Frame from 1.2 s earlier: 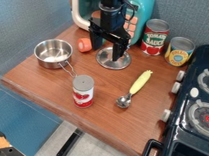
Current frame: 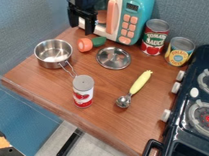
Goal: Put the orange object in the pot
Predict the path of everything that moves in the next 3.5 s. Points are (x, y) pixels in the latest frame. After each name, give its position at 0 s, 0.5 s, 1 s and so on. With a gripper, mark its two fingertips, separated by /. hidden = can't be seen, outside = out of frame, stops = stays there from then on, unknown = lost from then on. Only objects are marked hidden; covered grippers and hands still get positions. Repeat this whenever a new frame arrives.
orange toy carrot with green top: (91, 44) (90, 44) (90, 43) (89, 43) (87, 41) (69, 24) (55, 30) (53, 43)
black robot gripper: (74, 27)/(88, 35) (75, 33)/(89, 40) (77, 39)/(89, 46) (78, 44)/(89, 50) (76, 42)/(89, 49) (59, 27)/(74, 32) (45, 34)/(61, 39) (43, 46)/(58, 52)

